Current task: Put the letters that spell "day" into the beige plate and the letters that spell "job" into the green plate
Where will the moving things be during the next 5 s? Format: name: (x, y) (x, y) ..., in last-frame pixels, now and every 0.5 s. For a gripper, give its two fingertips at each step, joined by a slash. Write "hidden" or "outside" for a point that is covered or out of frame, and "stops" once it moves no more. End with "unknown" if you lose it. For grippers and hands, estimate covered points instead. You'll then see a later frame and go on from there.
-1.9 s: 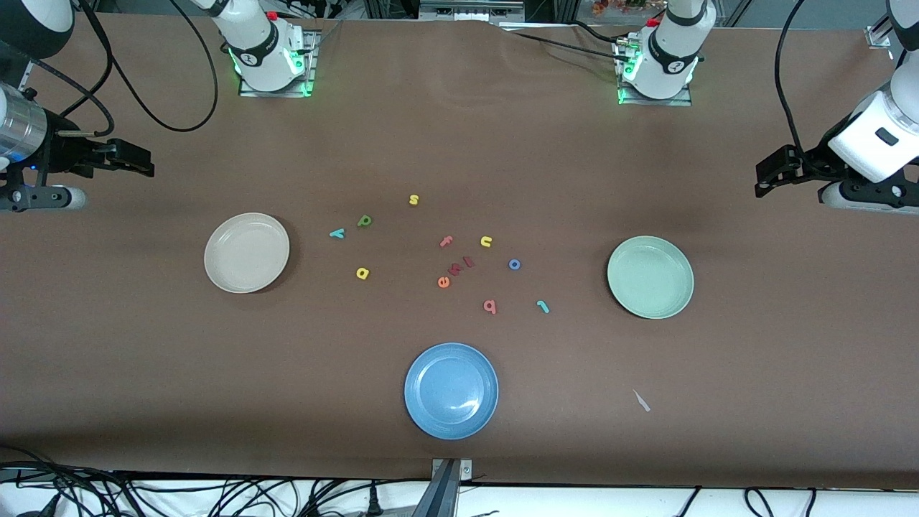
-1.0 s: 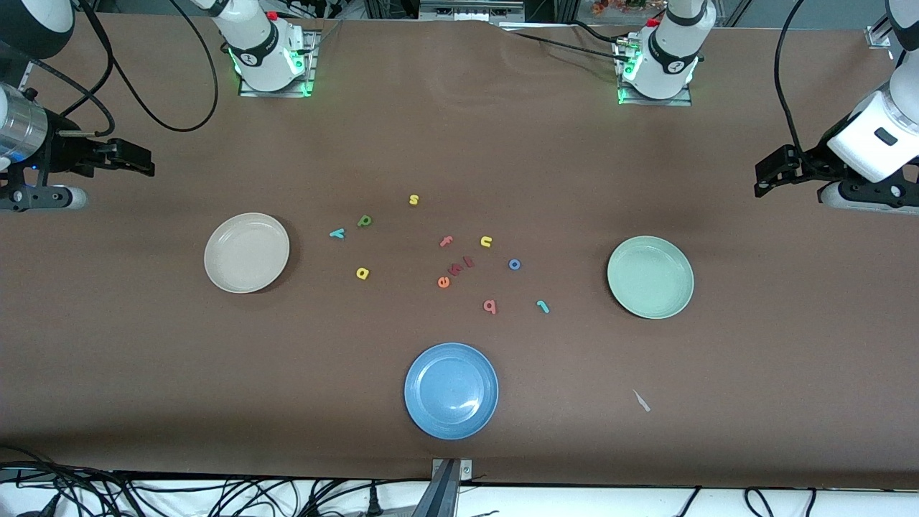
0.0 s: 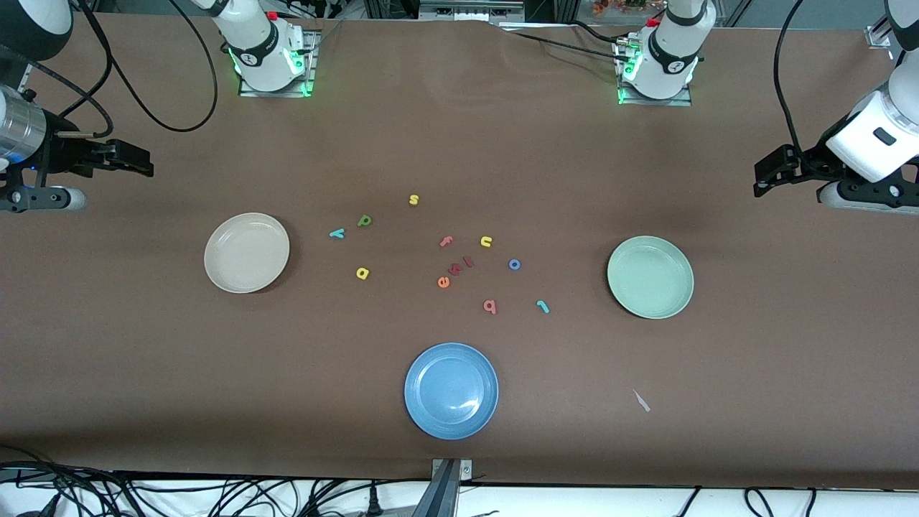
robot's right gripper: (95, 172)/(150, 172) (95, 173)/(150, 172) (95, 173)/(150, 172) (95, 173)/(150, 172) (95, 173)/(150, 172) (95, 173)/(150, 172) (95, 173)/(150, 172) (95, 173)/(150, 172) (95, 173)/(150, 172) (109, 178)/(162, 179) (179, 204)/(226, 200)

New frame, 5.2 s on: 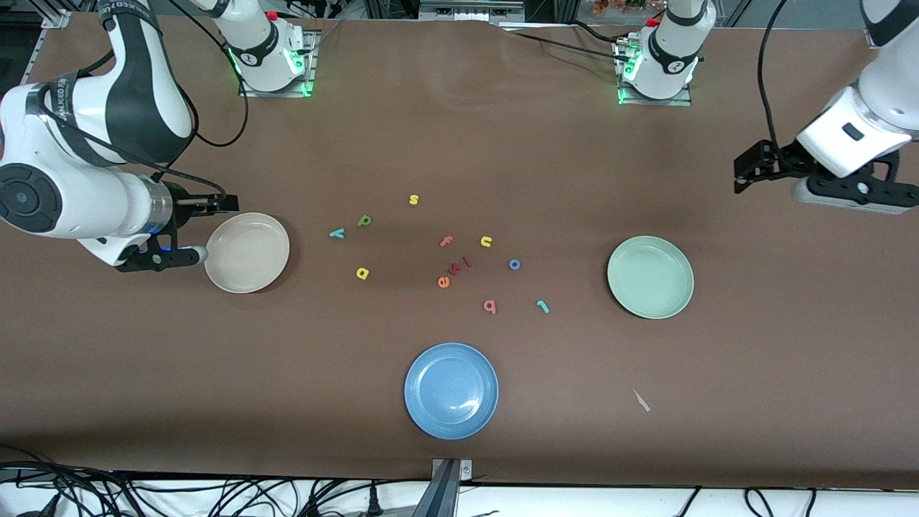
robot's left gripper: (737, 188)/(795, 196) (705, 187)/(762, 199) (668, 216)/(719, 230) (654, 249)/(701, 264) (628, 264)/(675, 273) (580, 276)/(625, 271) (544, 291)/(584, 281) (537, 299)/(572, 285) (540, 303)/(568, 292) (537, 307)/(560, 297) (533, 314)/(553, 304)
robot's right gripper: (185, 211)/(233, 207) (235, 245)/(277, 241) (299, 269)/(339, 271) (329, 275)/(365, 282) (345, 268)/(379, 282) (350, 268)/(377, 281) (357, 271)/(373, 278) (360, 273)/(369, 277) (343, 275)/(353, 279) (296, 275)/(307, 278) (261, 263)/(273, 264)

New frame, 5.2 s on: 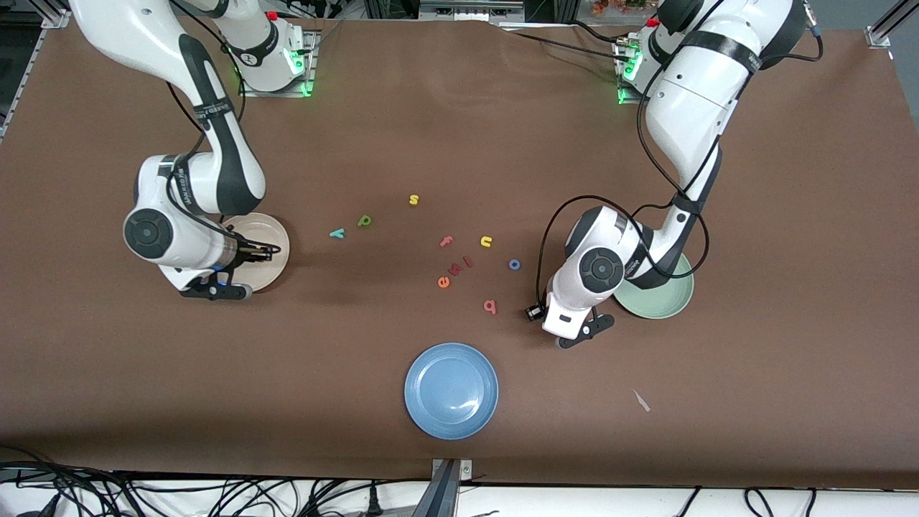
robot's left gripper: (533, 314)/(552, 305) (534, 313)/(549, 305) (537, 309)/(540, 307) (541, 311)/(543, 309) (568, 298)/(571, 296) (620, 277)/(624, 276) (626, 267)/(630, 267) (645, 258)/(648, 258) (645, 253)/(648, 254) (638, 254)/(654, 256) (630, 253)/(667, 258)
robot's right gripper: (252, 257)/(264, 257) (236, 247)/(248, 247) (237, 246)/(248, 246) (229, 242)/(254, 241) (258, 227)/(296, 237) (291, 225)/(325, 240) (301, 219)/(333, 236) (336, 207)/(368, 224) (338, 210)/(372, 220) (348, 220)/(381, 229) (352, 219)/(382, 227)

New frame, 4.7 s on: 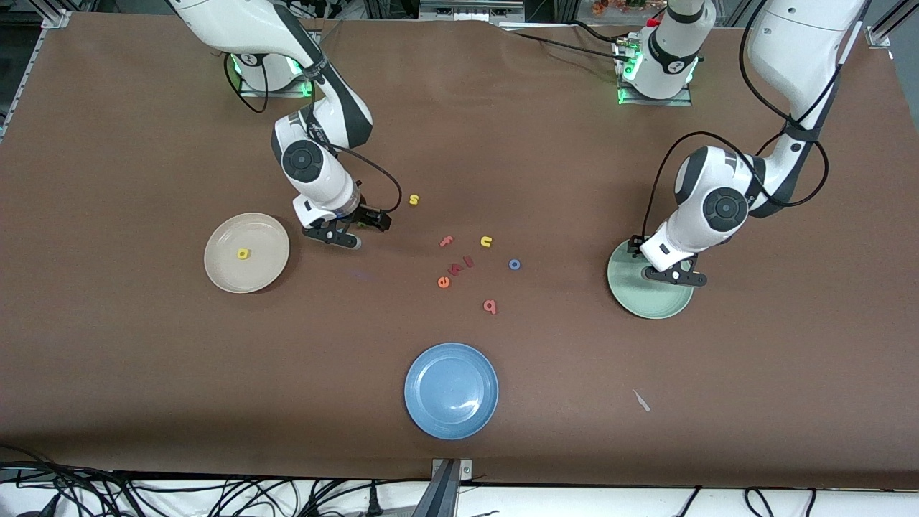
green letter a: (365, 221) (365, 221) (365, 221) (365, 221) (365, 221) hidden hidden hidden hidden (271, 261) (271, 261)
robot's left gripper: (634, 253)/(660, 257) (629, 258)/(666, 263) (610, 258)/(651, 260) (563, 247)/(604, 244) (529, 251)/(566, 247) (508, 258)/(538, 256) (504, 263)/(528, 262) (500, 263)/(522, 262) (502, 264)/(523, 263) (505, 265)/(522, 264) (511, 269)/(522, 269)
robot's right gripper: (349, 220)/(382, 228) (355, 221)/(380, 227) (357, 221)/(377, 226) (358, 221)/(374, 225) (360, 221)/(370, 224) (360, 222)/(370, 224) (342, 223)/(352, 227) (282, 240)/(293, 242) (253, 247)/(264, 248) (249, 248)/(276, 249) (270, 238)/(305, 248)

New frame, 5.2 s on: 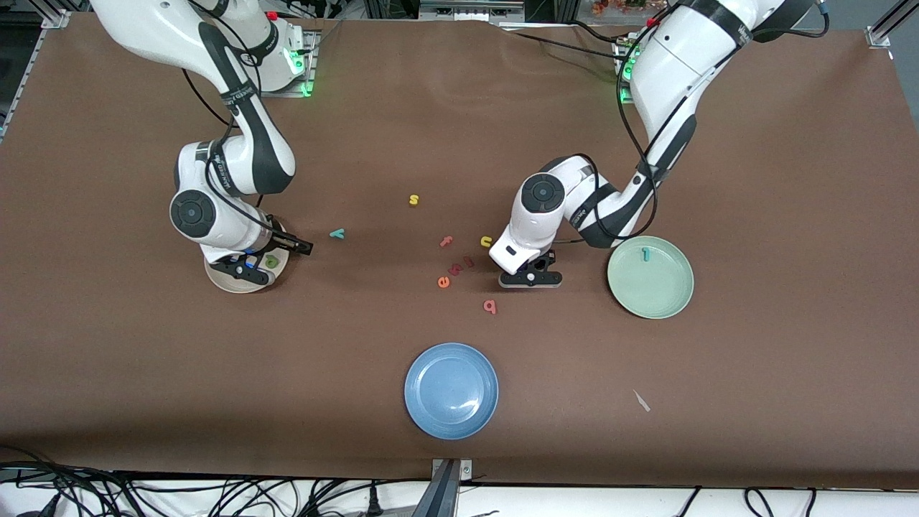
robot's left gripper: (513, 271)/(523, 271) (543, 276)/(554, 276) (599, 284)/(610, 286) (631, 266)/(642, 268) (623, 264)/(633, 267) (626, 268)/(635, 271) (621, 266)/(642, 273) (616, 265)/(652, 277) (616, 264)/(653, 276) (607, 254)/(647, 261) (554, 253)/(596, 257)
robot's right gripper: (270, 236)/(305, 248) (267, 235)/(302, 251) (288, 230)/(315, 256) (291, 230)/(315, 259) (291, 227)/(313, 258) (298, 227)/(312, 263) (305, 224)/(320, 258) (309, 223)/(320, 260) (318, 217)/(326, 253) (322, 214)/(329, 248) (327, 217)/(333, 250)

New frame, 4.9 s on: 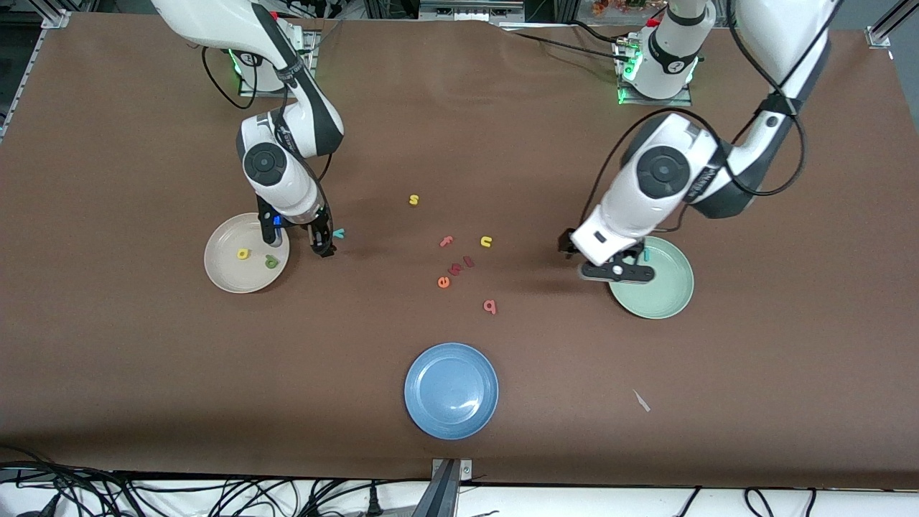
robot's left gripper: (566, 254)/(608, 257) (513, 271)/(555, 278) (492, 283)/(533, 292) (484, 302)/(522, 307) (475, 301)/(504, 303) (474, 301)/(500, 301) (475, 308)/(501, 309) (475, 307)/(498, 307) (481, 307)/(491, 308) (488, 312)/(498, 312) (517, 306)/(528, 306)
robot's right gripper: (326, 216)/(332, 250) (331, 218)/(338, 250) (332, 218)/(339, 251) (335, 219)/(341, 249) (336, 223)/(342, 247) (337, 227)/(341, 246) (337, 231)/(340, 245) (337, 233)/(340, 243) (337, 234)/(340, 243) (335, 227)/(339, 236) (302, 220)/(311, 227)

